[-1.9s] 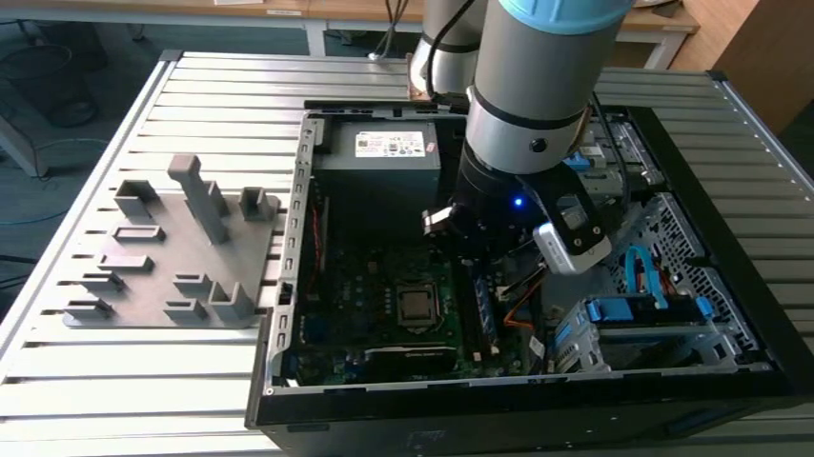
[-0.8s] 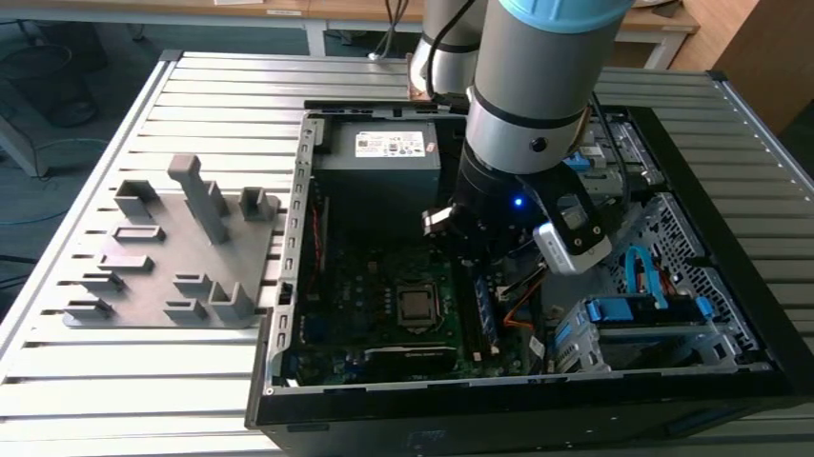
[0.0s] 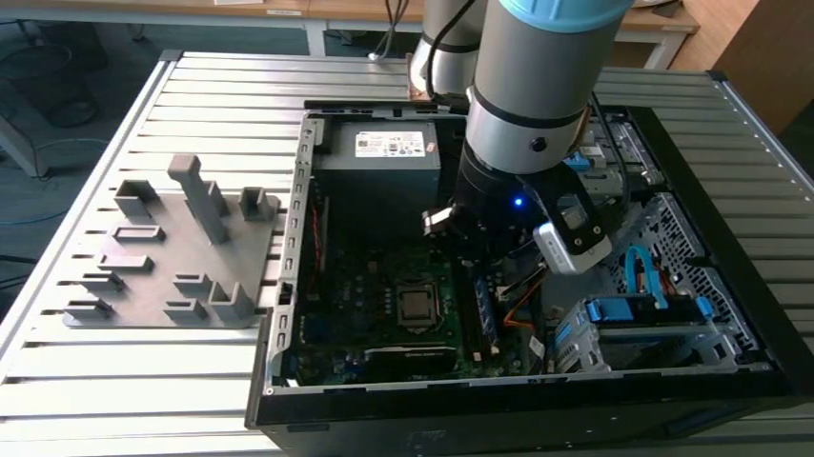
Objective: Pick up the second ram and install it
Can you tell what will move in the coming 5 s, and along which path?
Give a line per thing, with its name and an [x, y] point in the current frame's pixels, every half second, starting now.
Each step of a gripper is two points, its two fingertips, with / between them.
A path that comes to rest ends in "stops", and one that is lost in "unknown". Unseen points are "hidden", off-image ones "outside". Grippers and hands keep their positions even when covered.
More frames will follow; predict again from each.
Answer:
gripper: [478, 274]/[474, 275] [478, 275]/[475, 275] [478, 275]/[474, 275] [477, 278]/[474, 278] [476, 282]/[472, 282] [475, 283]/[472, 283] [475, 285]/[471, 285] [476, 286]/[473, 286] [475, 289]/[472, 289] stops

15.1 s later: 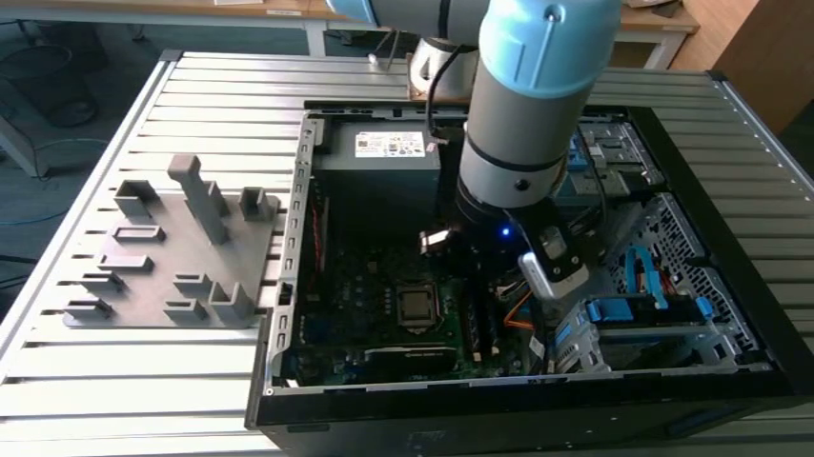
gripper: [479, 290]/[464, 290] [482, 280]/[467, 280] [478, 272]/[472, 272] [474, 264]/[474, 264] [472, 255]/[472, 255] [472, 255]/[472, 255] [472, 255]/[472, 255] [472, 255]/[472, 255] [471, 257]/[470, 257] stops

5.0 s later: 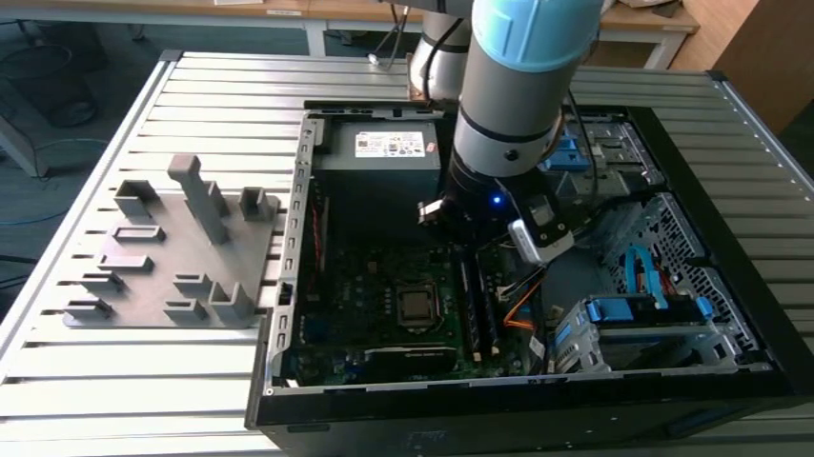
gripper: [465, 257]/[465, 257] [464, 259]/[463, 259] [463, 260]/[463, 260] [463, 260]/[463, 260] [465, 253]/[465, 253] [466, 265]/[466, 265] [468, 279]/[468, 279] [470, 294]/[470, 294] [471, 305]/[471, 305] stops

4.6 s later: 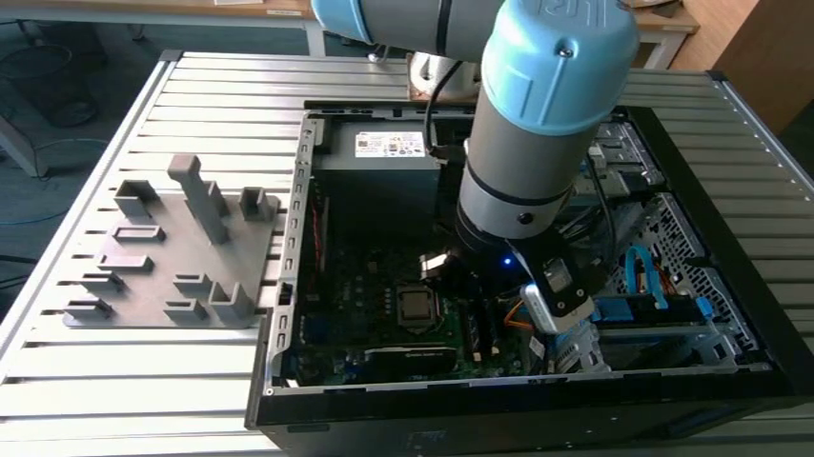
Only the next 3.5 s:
gripper: [471, 309]/[470, 309] [470, 311]/[470, 311] [469, 313]/[469, 313] [471, 308]/[471, 308] [469, 295]/[469, 295] [467, 283]/[467, 283] [469, 276]/[469, 276] [472, 266]/[472, 266]

